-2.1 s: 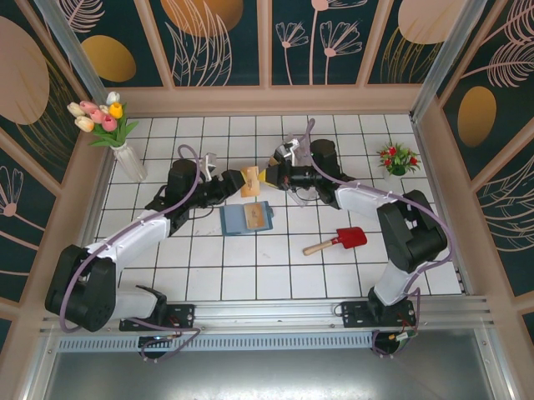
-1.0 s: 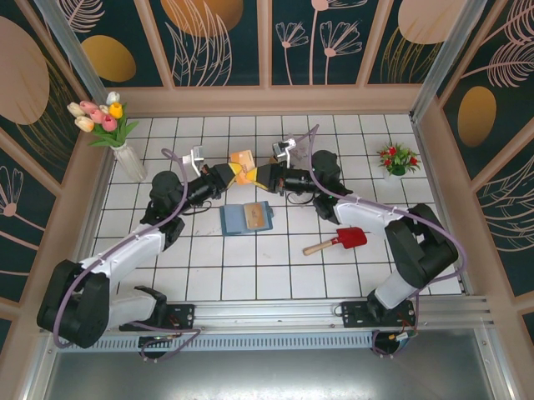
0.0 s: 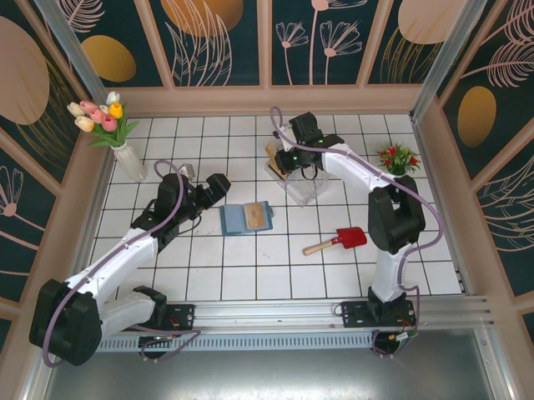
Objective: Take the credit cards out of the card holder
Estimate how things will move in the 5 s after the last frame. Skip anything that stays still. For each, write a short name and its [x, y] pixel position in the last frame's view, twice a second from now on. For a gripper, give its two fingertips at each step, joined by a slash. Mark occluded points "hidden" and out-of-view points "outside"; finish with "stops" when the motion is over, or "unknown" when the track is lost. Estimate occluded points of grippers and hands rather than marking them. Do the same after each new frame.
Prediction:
robot's left gripper: [209, 194]/[227, 178] [207, 199]/[227, 185] [207, 205]/[227, 192] [210, 206]/[230, 193] [211, 208]/[231, 195] stops
robot's right gripper: [292, 159]/[292, 159] [293, 164]/[294, 163] [295, 169]/[295, 169] [293, 166]/[296, 163] [285, 165]/[292, 159] [279, 167]/[288, 159] [284, 168]/[287, 166] [288, 166]/[289, 165] [290, 162]/[290, 161] [291, 162]/[293, 159] [286, 161]/[292, 156]

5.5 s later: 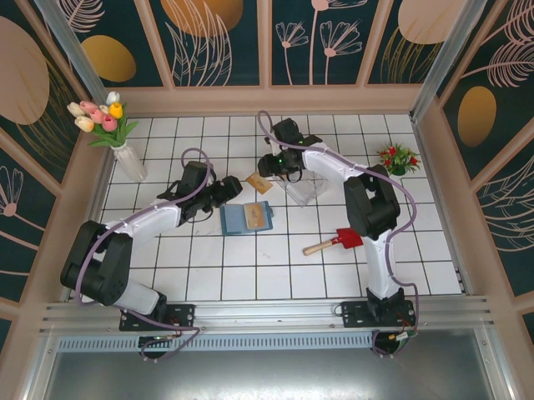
orange credit card: [259, 182] [259, 182] [259, 182] [259, 182] [260, 183] [271, 197] [288, 217] stops
robot's left gripper: [221, 195]/[239, 184] [214, 196]/[233, 182] [206, 201]/[226, 185] [203, 202]/[223, 185] [203, 203]/[223, 186] [204, 203]/[224, 187] stops
robot's right gripper: [275, 169]/[289, 164] [262, 172]/[280, 165] [260, 177]/[277, 167] [262, 181]/[277, 170] [266, 180]/[278, 171] [278, 191]/[290, 184] [295, 210]/[308, 203] [301, 227]/[320, 218] [299, 225]/[318, 214] [300, 222]/[313, 213] [300, 221]/[313, 213]

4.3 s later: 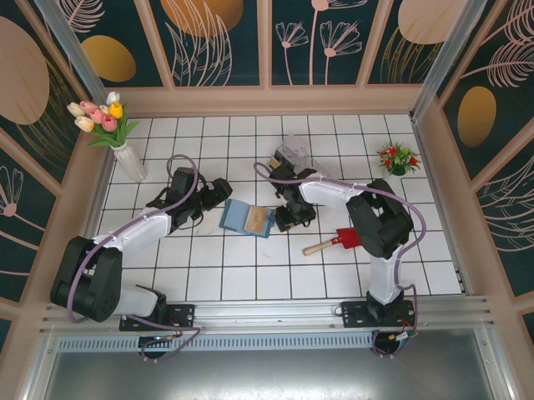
orange credit card: [288, 217] [288, 216] [288, 215] [283, 210] [277, 203] [272, 202] [270, 206] stops
robot's left gripper: [207, 202]/[227, 186] [207, 202]/[227, 186] [209, 204]/[229, 188] [226, 201]/[243, 187] [261, 197]/[270, 189] [271, 195]/[274, 192] [266, 195]/[268, 194] [253, 194]/[259, 190] [254, 195]/[262, 192] [258, 199]/[265, 196] [261, 199]/[266, 198]
robot's right gripper: [299, 222]/[314, 213] [300, 222]/[313, 213] [301, 220]/[314, 211] [300, 216]/[313, 207] [293, 213]/[307, 206] [290, 212]/[304, 205] [288, 208]/[304, 201] [284, 200]/[300, 197] [284, 202]/[299, 201] [283, 204]/[297, 202] [283, 205]/[295, 203]

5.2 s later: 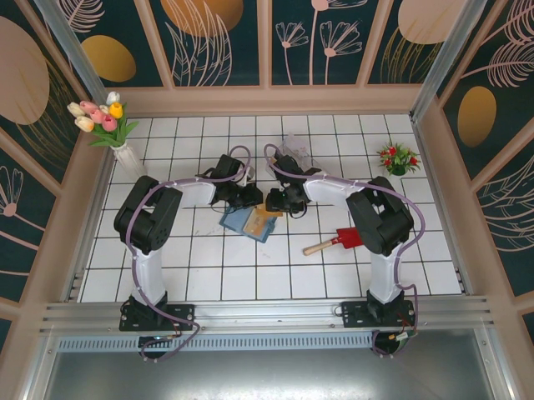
orange credit card: [269, 210] [263, 195] [258, 179] [253, 164] [258, 167] [261, 170] [277, 164] [278, 163] [277, 164] stops
robot's left gripper: [263, 200]/[265, 200] [262, 190]/[262, 190] [246, 167]/[246, 167] [252, 154]/[253, 154] [256, 158]/[256, 158] [252, 156]/[257, 161] [202, 159]/[230, 156] [192, 187]/[218, 176] [193, 192]/[219, 181] [196, 193]/[221, 182] [198, 194]/[223, 184]
robot's right gripper: [283, 205]/[295, 203] [278, 195]/[296, 193] [279, 159]/[301, 151] [276, 159]/[288, 145] [272, 172]/[275, 163] [274, 172]/[274, 171] [295, 165]/[296, 165] [294, 162]/[294, 162] [294, 162]/[295, 161] [294, 164]/[295, 163] [292, 167]/[295, 165]

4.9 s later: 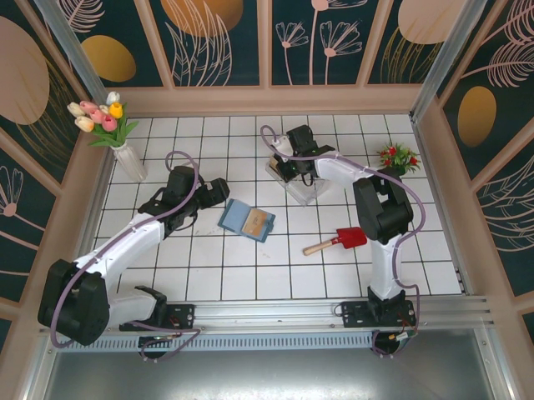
robot's left gripper: [198, 194]/[223, 184] [200, 195]/[225, 185] [210, 196]/[227, 189] [218, 202]/[225, 199] [233, 209]/[237, 207] [242, 214]/[244, 213] [245, 217]/[249, 215] [248, 218]/[250, 217] [249, 217]/[249, 217] [243, 214]/[243, 214] [241, 216]/[241, 216]
robot's right gripper: [293, 166]/[295, 165] [292, 166]/[298, 161] [287, 172]/[302, 168] [258, 209]/[269, 209] [262, 215]/[274, 217] [272, 214]/[282, 216] [275, 211]/[284, 211] [275, 212]/[283, 212] [275, 212]/[283, 213] [273, 211]/[282, 211] [269, 202]/[278, 202]

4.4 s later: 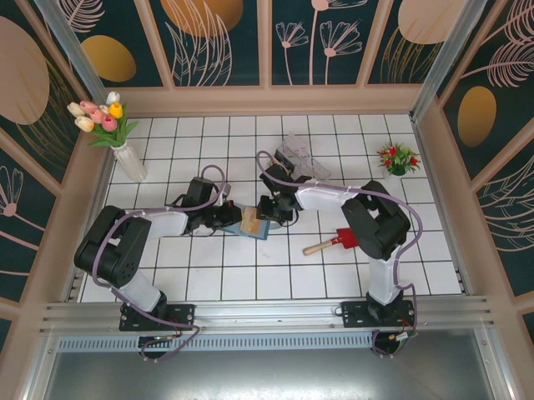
orange credit card: [251, 220] [250, 220] [249, 221] [247, 221] [245, 221] [244, 221] [239, 219] [234, 196] [242, 169] [245, 158] [248, 156]
robot's left gripper: [244, 215]/[244, 215] [241, 216]/[241, 216] [241, 216]/[241, 216] [238, 216]/[239, 216] [237, 217]/[239, 216] [239, 220]/[241, 218] [233, 215]/[233, 215] [226, 191]/[226, 191] [237, 164]/[237, 164] [237, 159]/[237, 158] [230, 170]/[237, 159]
robot's right gripper: [273, 211]/[282, 211] [272, 202]/[281, 202] [263, 214]/[271, 214] [264, 215]/[272, 215] [266, 214]/[272, 214] [266, 214]/[271, 214] [265, 214]/[270, 213] [256, 172]/[270, 171] [258, 156]/[270, 159] [256, 146]/[258, 147] [261, 148]/[261, 148]

